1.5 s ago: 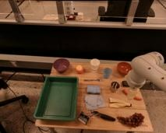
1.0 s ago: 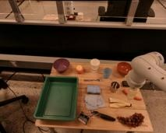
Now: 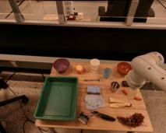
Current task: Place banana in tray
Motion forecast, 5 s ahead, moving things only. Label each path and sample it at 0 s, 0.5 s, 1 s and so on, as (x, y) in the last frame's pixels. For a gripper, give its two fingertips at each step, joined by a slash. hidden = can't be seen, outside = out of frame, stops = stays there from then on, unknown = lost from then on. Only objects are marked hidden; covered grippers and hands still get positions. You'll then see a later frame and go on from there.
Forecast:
robot's right gripper: (129, 97)/(125, 79) (129, 97)/(125, 79) (129, 97)/(125, 79) (130, 99)/(125, 80) (128, 103)/(123, 84) (125, 108)/(119, 90) (123, 111)/(117, 93) (120, 114)/(114, 96) (120, 116)/(114, 98) (121, 114)/(116, 97) (120, 112)/(115, 94)

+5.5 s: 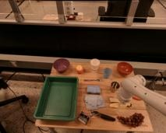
peeled yellow banana: (120, 103) (120, 103) (119, 102) (122, 101) (122, 100) (121, 99) (120, 97) (114, 98) (109, 99) (103, 99) (97, 100)
robot's right gripper: (119, 110)/(114, 94) (120, 108)/(117, 95) (119, 103)/(118, 100) (121, 100)/(121, 99) (127, 95)/(126, 93) (128, 95)/(127, 93) (121, 99)/(121, 97) (114, 100)/(113, 98) (106, 102)/(105, 100) (96, 103)/(95, 100) (85, 102)/(83, 100)

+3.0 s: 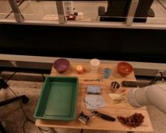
peeled yellow banana: (120, 97) (114, 98) (109, 99) (103, 99) (97, 100) (92, 101) (86, 101) (80, 102) (75, 103) (69, 104) (64, 104)
robot's right gripper: (121, 99)/(121, 97) (114, 100)/(113, 98) (106, 102)/(105, 100) (96, 103)/(95, 100) (85, 102)/(83, 100) (78, 101)/(77, 99) (71, 100)/(70, 98) (69, 104)/(65, 96) (67, 103)/(64, 98) (65, 102)/(64, 100) (64, 103)/(63, 101)

